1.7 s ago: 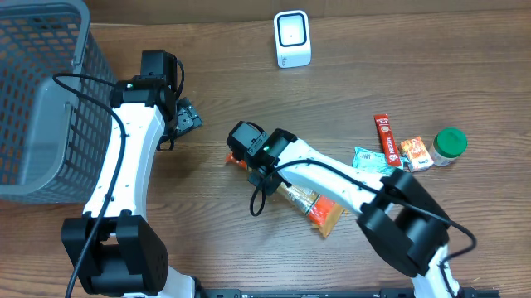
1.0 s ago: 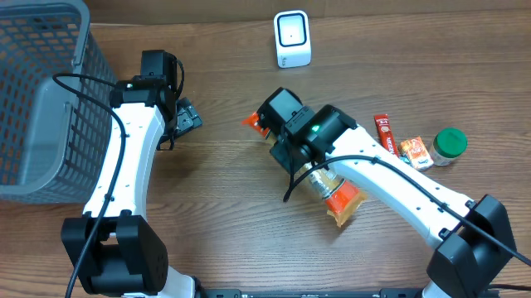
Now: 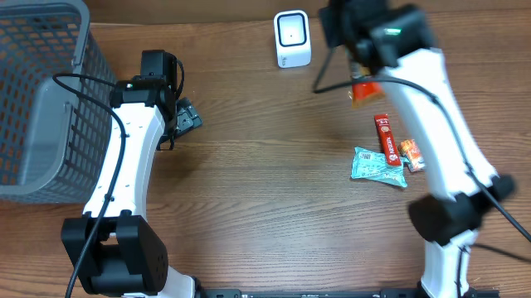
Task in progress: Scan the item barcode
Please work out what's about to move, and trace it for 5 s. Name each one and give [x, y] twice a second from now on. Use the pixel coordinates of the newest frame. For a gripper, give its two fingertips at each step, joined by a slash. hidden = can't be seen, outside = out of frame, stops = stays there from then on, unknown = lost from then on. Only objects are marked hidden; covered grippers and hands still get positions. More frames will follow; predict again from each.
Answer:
orange spaghetti packet: [359, 55] [329, 38] [298, 22] [280, 12] [278, 10] [281, 9] [291, 10] [302, 12] [331, 61] [359, 111] [353, 136]
right gripper: [344, 40]/[371, 35] [311, 30]/[330, 21] [278, 19]/[290, 8] [261, 12]/[267, 0] [259, 10]/[265, 0] [262, 10]/[268, 0] [270, 9]/[279, 0] [278, 8]/[292, 0] [308, 49]/[326, 42] [338, 90]/[361, 84] [341, 108]/[373, 103]

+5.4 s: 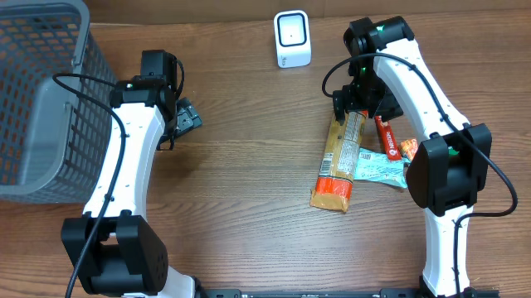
right gripper: [339, 118]/[378, 115] [337, 109]/[377, 106] [335, 99]/[376, 96] [334, 89]/[375, 87] [367, 73]/[408, 73] [420, 106]/[456, 116] [472, 111]/[514, 153] [452, 129]/[498, 153] [432, 146]/[481, 153] [413, 161]/[463, 154] [402, 166]/[450, 161]

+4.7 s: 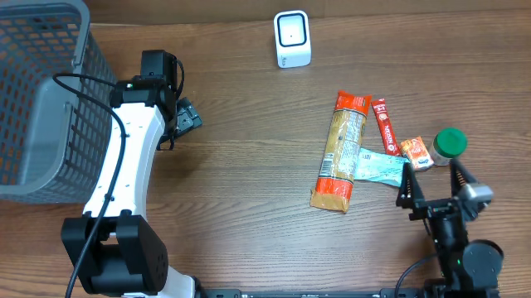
left gripper: [152, 132]/[186, 108] [152, 132]/[186, 108] [152, 132]/[186, 108] [152, 132]/[186, 108] [151, 132]/[185, 107] [146, 129]/[182, 104] [111, 134]/[151, 104] [92, 158]/[136, 125] [111, 168]/[152, 138] [129, 170]/[167, 147] [141, 167]/[179, 154]
right gripper: [407, 162]/[454, 158] [399, 168]/[447, 162] stops

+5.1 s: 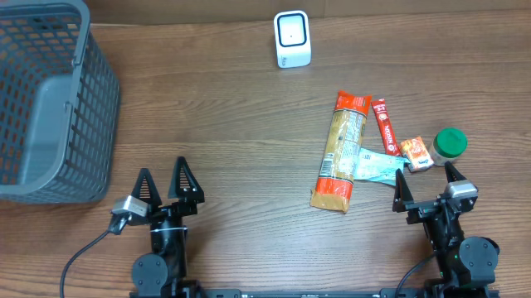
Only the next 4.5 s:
left gripper: [144, 168]/[181, 156] [154, 176]/[192, 161] [155, 175]/[200, 166] [157, 175]/[208, 171] stops

